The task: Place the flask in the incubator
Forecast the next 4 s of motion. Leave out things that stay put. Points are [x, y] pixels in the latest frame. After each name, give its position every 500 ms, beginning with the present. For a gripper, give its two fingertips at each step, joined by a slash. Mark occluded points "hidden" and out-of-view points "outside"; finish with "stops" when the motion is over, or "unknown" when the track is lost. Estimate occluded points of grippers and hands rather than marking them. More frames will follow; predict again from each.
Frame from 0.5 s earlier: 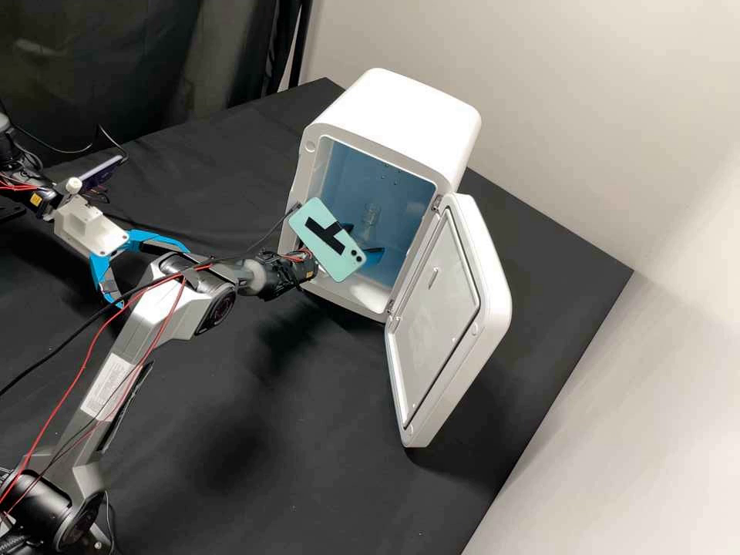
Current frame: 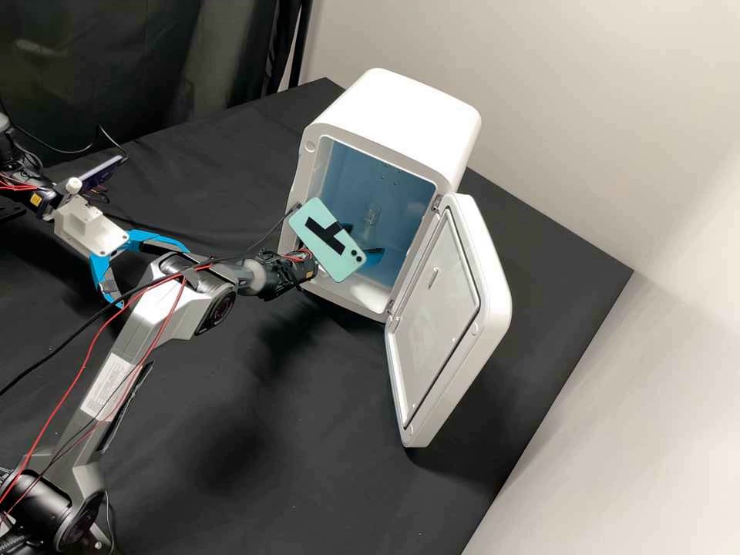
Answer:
right gripper: [353, 225]/[383, 251] [349, 226]/[385, 257] [344, 226]/[387, 263] [342, 229]/[388, 264] [344, 233]/[390, 264] [345, 234]/[392, 261] [344, 234]/[391, 261] [338, 237]/[386, 264] [332, 240]/[382, 267]

